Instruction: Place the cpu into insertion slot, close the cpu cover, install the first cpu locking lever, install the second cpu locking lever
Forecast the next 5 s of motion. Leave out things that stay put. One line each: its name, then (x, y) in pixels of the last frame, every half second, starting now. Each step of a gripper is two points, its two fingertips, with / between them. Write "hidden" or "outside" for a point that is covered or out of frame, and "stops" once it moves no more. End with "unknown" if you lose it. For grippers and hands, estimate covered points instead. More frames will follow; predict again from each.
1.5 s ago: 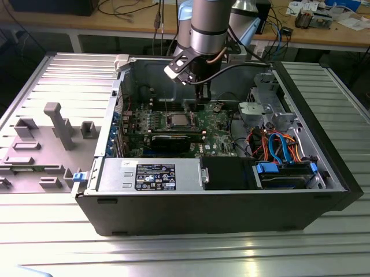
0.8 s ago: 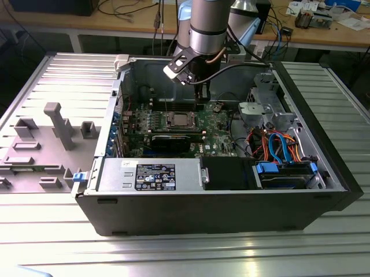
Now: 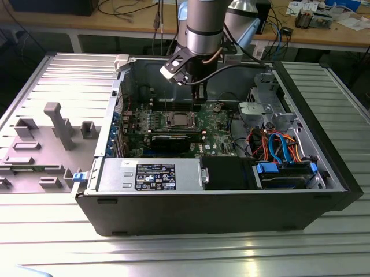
gripper: (195, 112)/(195, 112) (193, 112)/(193, 112) (191, 113)/(191, 113) (189, 113)/(189, 113) (187, 114)/(187, 114) (183, 114)/(183, 114) (181, 115)/(181, 115) stops

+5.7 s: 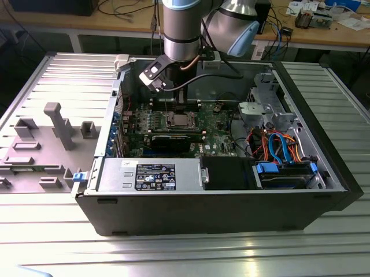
gripper: (179, 116)/(179, 116) (178, 116)/(178, 116) (176, 118)/(176, 118) (174, 120)/(174, 120) (173, 122)/(173, 121) (173, 122)/(173, 122) (173, 121)/(173, 121) (181, 121)/(181, 121) stops

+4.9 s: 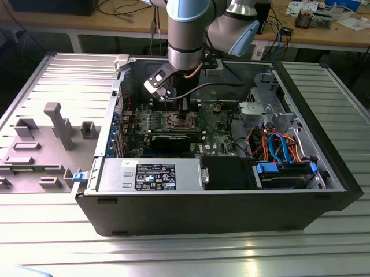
gripper: (182, 121)/(182, 121) (182, 119)/(182, 119) (182, 115)/(182, 115) (182, 111)/(182, 111) (183, 108)/(183, 108) stops

